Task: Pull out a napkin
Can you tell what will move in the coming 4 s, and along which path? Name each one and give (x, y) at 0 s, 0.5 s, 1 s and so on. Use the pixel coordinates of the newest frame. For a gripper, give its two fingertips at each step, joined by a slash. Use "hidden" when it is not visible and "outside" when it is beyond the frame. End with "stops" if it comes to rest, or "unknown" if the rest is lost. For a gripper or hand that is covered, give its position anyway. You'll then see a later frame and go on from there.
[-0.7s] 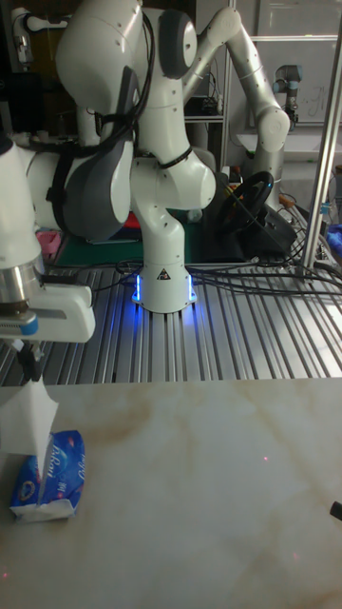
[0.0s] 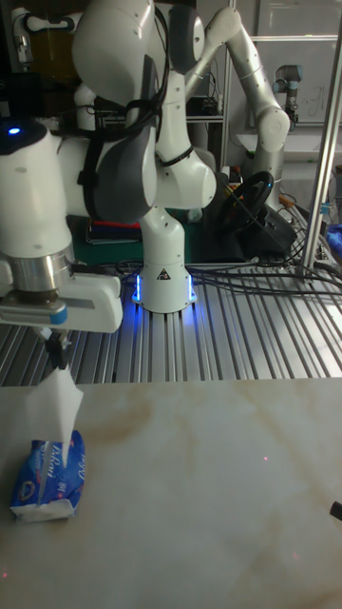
white paper napkin: (54, 411) (59, 418) (64, 426) (69, 433) (72, 432) (74, 431) (74, 429) (74, 427) (74, 424)
robot gripper: (56, 367)/(62, 368) (61, 374)/(67, 375) (66, 381)/(73, 382) (72, 389)/(78, 389) (75, 389)/(81, 389) (77, 389)/(83, 389) (77, 386)/(83, 387) (77, 384)/(83, 384) (76, 381)/(83, 382)

